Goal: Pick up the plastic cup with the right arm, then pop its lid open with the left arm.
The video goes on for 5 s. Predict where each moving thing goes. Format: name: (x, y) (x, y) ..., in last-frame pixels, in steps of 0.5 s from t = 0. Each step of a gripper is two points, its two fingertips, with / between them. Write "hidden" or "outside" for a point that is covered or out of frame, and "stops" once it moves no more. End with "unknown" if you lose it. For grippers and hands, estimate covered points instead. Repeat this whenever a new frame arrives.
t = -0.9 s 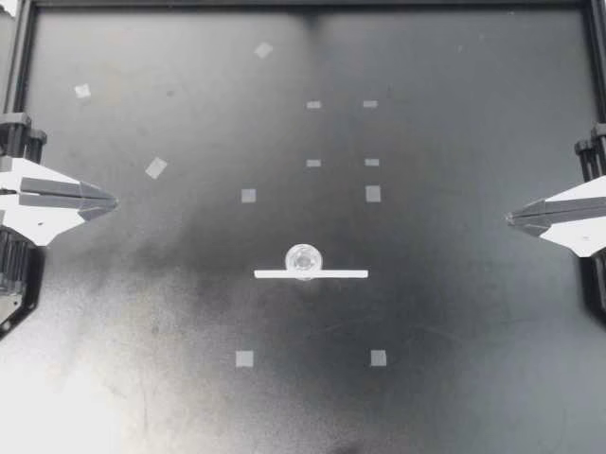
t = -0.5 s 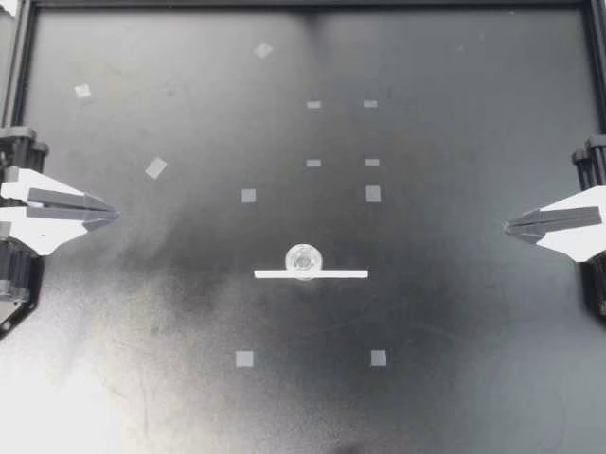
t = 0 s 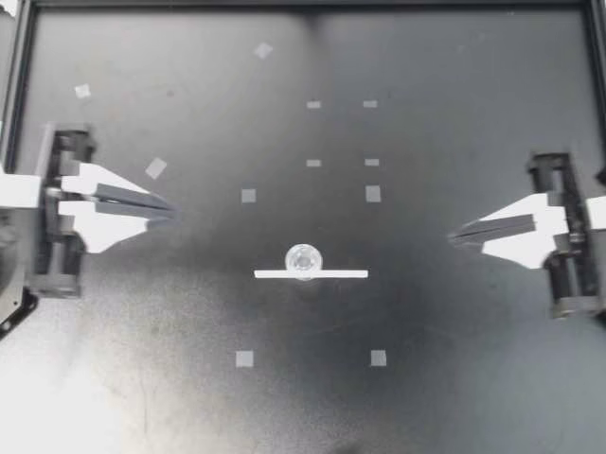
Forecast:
clear plastic cup: (304, 262) (304, 262) (304, 262) (304, 262) (304, 262) (306, 262) (305, 261) (306, 264) (306, 268) (312, 269) (336, 256)
clear plastic lid: (304, 260) (304, 260) (304, 260) (304, 260) (304, 260) (306, 260) (305, 259) (298, 264) (297, 268) (303, 268) (331, 255)
left gripper: (175, 209)/(174, 217) (239, 225)/(238, 231) (271, 237)/(270, 242) (282, 246)/(281, 251) (293, 255)/(292, 260) (296, 259)/(295, 263) (296, 259)/(295, 264) (296, 261)/(295, 266) (295, 260)/(294, 264) (295, 256)/(294, 260) (298, 248)/(299, 252)
right gripper: (449, 236)/(449, 242) (398, 248)/(399, 266) (366, 251)/(366, 277) (347, 250)/(344, 277) (328, 248)/(323, 278) (323, 247)/(319, 277) (313, 246)/(310, 279) (305, 250)/(302, 281) (304, 255)/(301, 283) (310, 256)/(308, 283) (335, 238)/(337, 275)

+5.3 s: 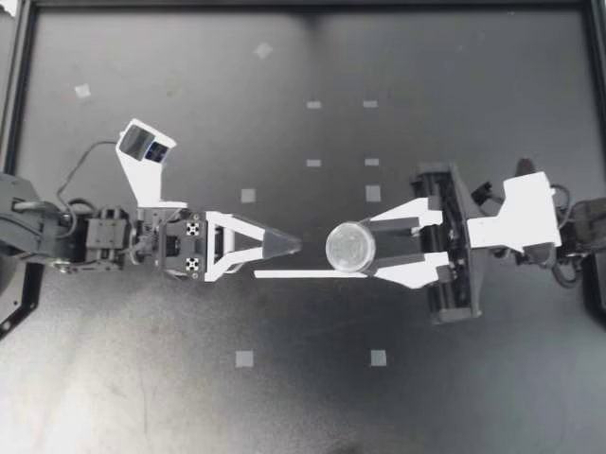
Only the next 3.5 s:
clear plastic cup: (350, 248) (342, 256) (334, 265) (330, 268) (338, 256) (346, 247) (346, 248) (347, 261)
clear plastic lid: (348, 247) (341, 255) (333, 263) (328, 269) hidden hidden hidden hidden
left gripper: (300, 244)/(301, 247) (306, 249)/(303, 252) (311, 253)/(305, 258) (312, 255)/(303, 269) (299, 252)/(293, 296) (293, 249)/(286, 305) stops
right gripper: (350, 227)/(354, 270) (339, 236)/(343, 277) (328, 244)/(332, 284) (323, 249)/(325, 287) (331, 243)/(329, 279) (339, 239)/(334, 274) (339, 240)/(334, 274) (339, 248)/(336, 285)

